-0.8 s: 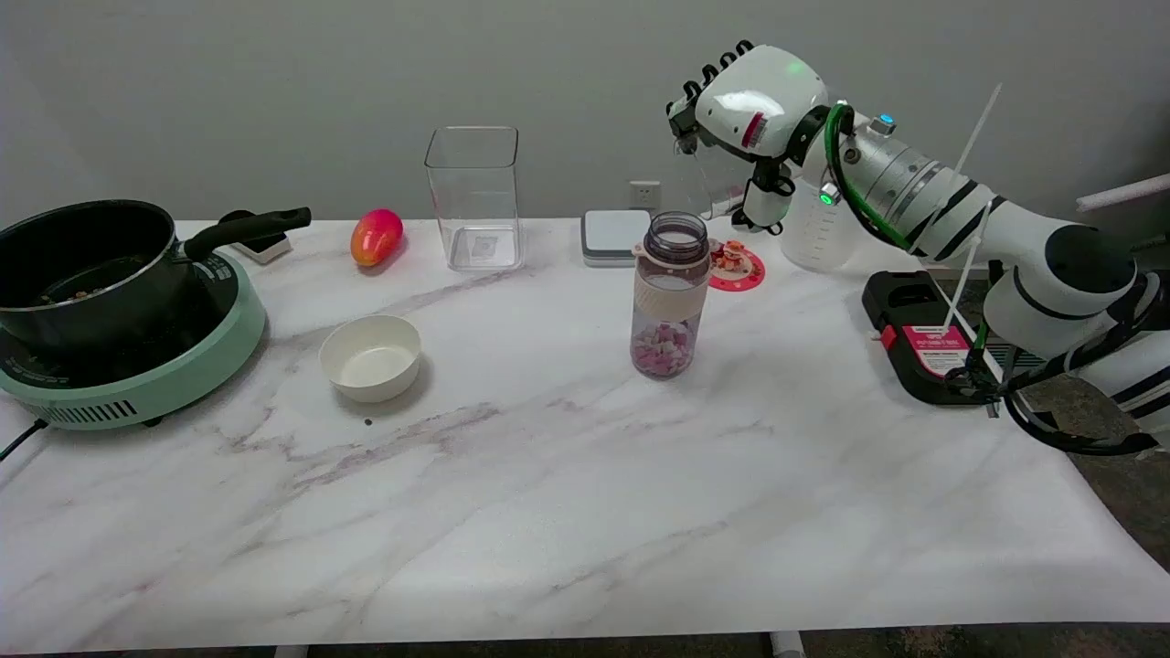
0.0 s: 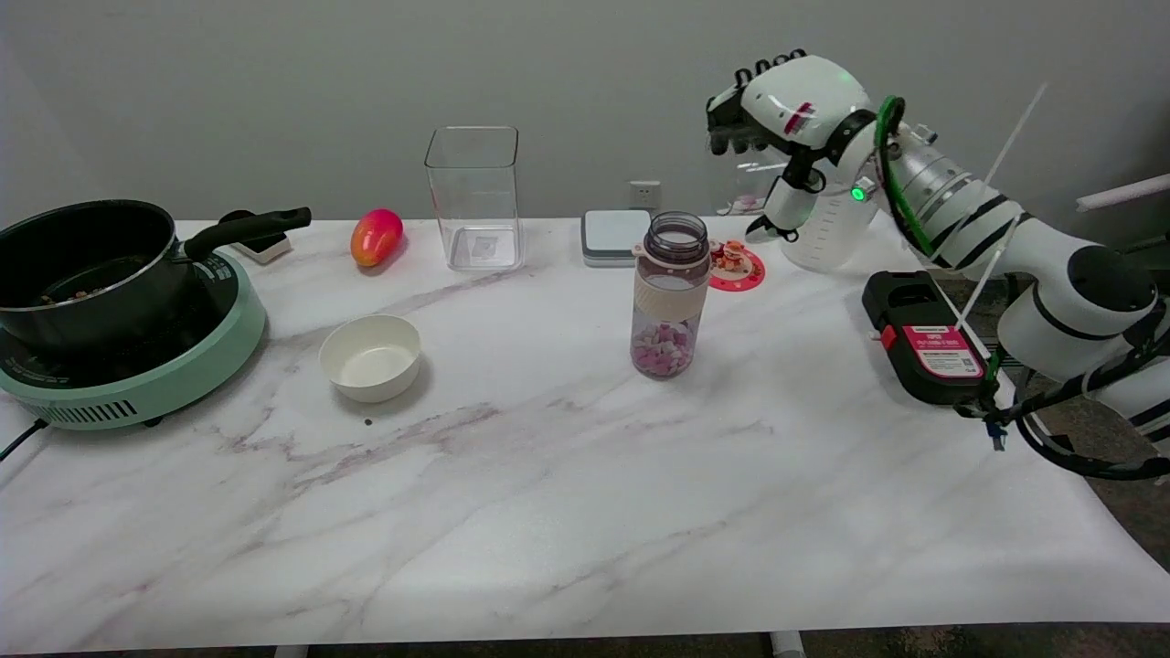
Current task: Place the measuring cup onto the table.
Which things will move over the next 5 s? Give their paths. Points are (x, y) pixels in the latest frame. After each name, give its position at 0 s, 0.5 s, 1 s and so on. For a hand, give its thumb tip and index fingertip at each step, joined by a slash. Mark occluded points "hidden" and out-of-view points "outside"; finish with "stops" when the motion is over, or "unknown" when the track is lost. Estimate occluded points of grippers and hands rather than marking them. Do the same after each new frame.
clear measuring cup: (770, 185) (812, 233) (834, 283) (838, 294) (832, 276) (814, 276) (803, 293) (806, 318) (811, 336) stops
five-fingered robot hand: (751, 234)/(718, 150) (774, 280)/(763, 192) (787, 319)/(788, 236) (795, 319)/(799, 240) (786, 295)/(805, 218) (766, 291)/(795, 217) (753, 306)/(787, 234) (758, 325)/(792, 256) (770, 339)/(797, 271) (789, 375)/(814, 251) (810, 401)/(831, 232)

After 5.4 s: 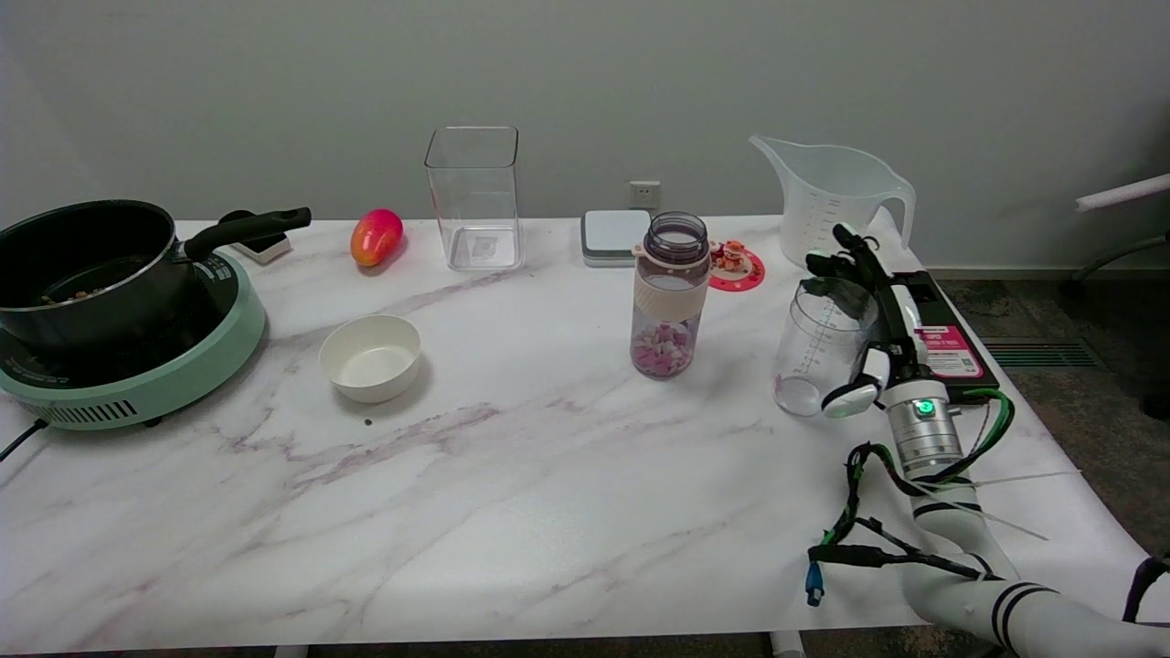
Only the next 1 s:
five-fingered robot hand: (826, 408)/(839, 230) (892, 360)/(945, 210) (960, 303)/(1062, 186)

